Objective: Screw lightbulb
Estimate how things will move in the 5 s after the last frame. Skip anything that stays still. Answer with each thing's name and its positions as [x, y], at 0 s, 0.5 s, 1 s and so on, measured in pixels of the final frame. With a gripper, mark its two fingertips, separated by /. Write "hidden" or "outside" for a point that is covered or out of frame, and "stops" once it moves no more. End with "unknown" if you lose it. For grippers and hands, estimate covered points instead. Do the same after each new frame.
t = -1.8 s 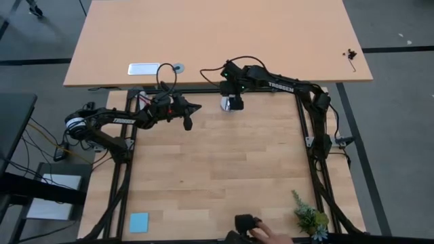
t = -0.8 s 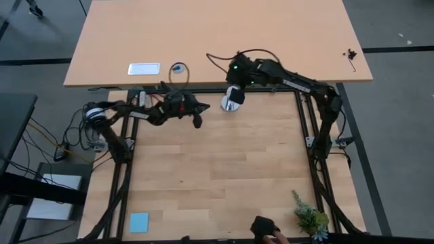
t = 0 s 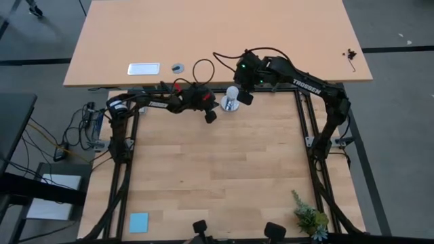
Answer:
white light bulb: [232, 94] [232, 94] [233, 93] [231, 93] [228, 94] [225, 96] [222, 103] [219, 110] [218, 115] [220, 113] [221, 105]
round chrome lamp base: [230, 104] [230, 104] [231, 103] [229, 103] [226, 104] [223, 106] [221, 114] [218, 121] [217, 125] [220, 123] [220, 116]
robot's left gripper: [219, 104]/[219, 104] [213, 105]/[213, 105] [213, 104]/[213, 104] [213, 102]/[213, 102] [214, 103]/[214, 103] [213, 104]/[213, 104] [211, 107]/[211, 107] [210, 111]/[210, 111] [212, 116]/[212, 116] [213, 117]/[213, 117] [215, 114]/[215, 114]
robot's right gripper: [242, 87]/[243, 86] [236, 92]/[236, 92] [240, 78]/[240, 78] [238, 95]/[238, 95] [230, 108]/[231, 108] [231, 104]/[231, 104] [228, 115]/[228, 115] [224, 127]/[224, 127] stops

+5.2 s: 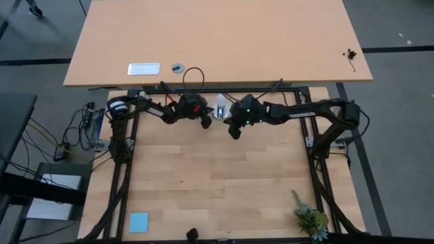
robot's left gripper: [214, 109]/[214, 109] [217, 116]/[217, 116] [218, 119]/[218, 119] stops
robot's right gripper: [224, 122]/[224, 122] [226, 105]/[227, 103] [220, 107]/[227, 98] [221, 108]/[229, 99] [225, 111]/[226, 100] [218, 105]/[228, 94] [221, 107]/[230, 98] [224, 110]/[226, 101] [223, 101]/[227, 91] [221, 108]/[230, 97] [221, 108]/[230, 99]

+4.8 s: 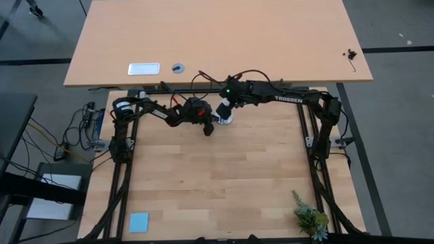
robot's right gripper: [220, 108]/[229, 98] [222, 108]/[228, 99] [225, 108]/[226, 97] [223, 108]/[226, 96] [226, 114]/[231, 103] [232, 107]/[237, 95] [233, 112]/[240, 102] [230, 119]/[235, 110] [227, 114]/[235, 105] [219, 108]/[229, 99] [219, 109]/[226, 101]

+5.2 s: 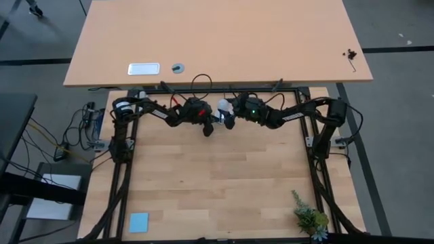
robot's right gripper: [218, 110]/[224, 101] [221, 109]/[225, 100] [220, 110]/[226, 98] [221, 108]/[230, 99] [221, 107]/[230, 99] [218, 107]/[228, 97] [219, 108]/[229, 99] [222, 112]/[226, 102] [224, 105]/[230, 95] [226, 102]/[233, 91] [222, 108]/[228, 96]

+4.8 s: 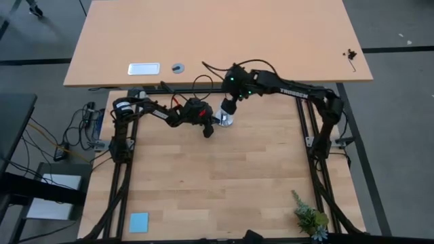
robot's right gripper: [223, 104]/[229, 93] [224, 110]/[228, 99] [228, 108]/[227, 99] [221, 103]/[228, 93] [222, 108]/[229, 100] [225, 108]/[225, 99] [222, 103]/[226, 95] [221, 108]/[229, 101] [221, 110]/[228, 102] [226, 109]/[226, 99] [225, 105]/[227, 93]

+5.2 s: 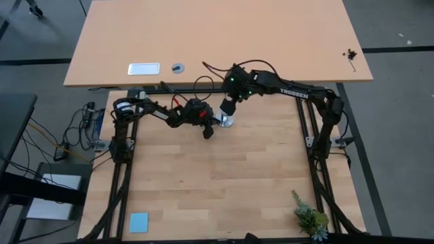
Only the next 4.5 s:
robot's right gripper: [222, 106]/[228, 96] [223, 111]/[229, 101] [226, 108]/[226, 98] [226, 105]/[226, 95] [219, 101]/[225, 92] [220, 106]/[228, 96] [220, 108]/[229, 97] [223, 111]/[229, 101] [228, 113]/[227, 101] [222, 110]/[226, 99]

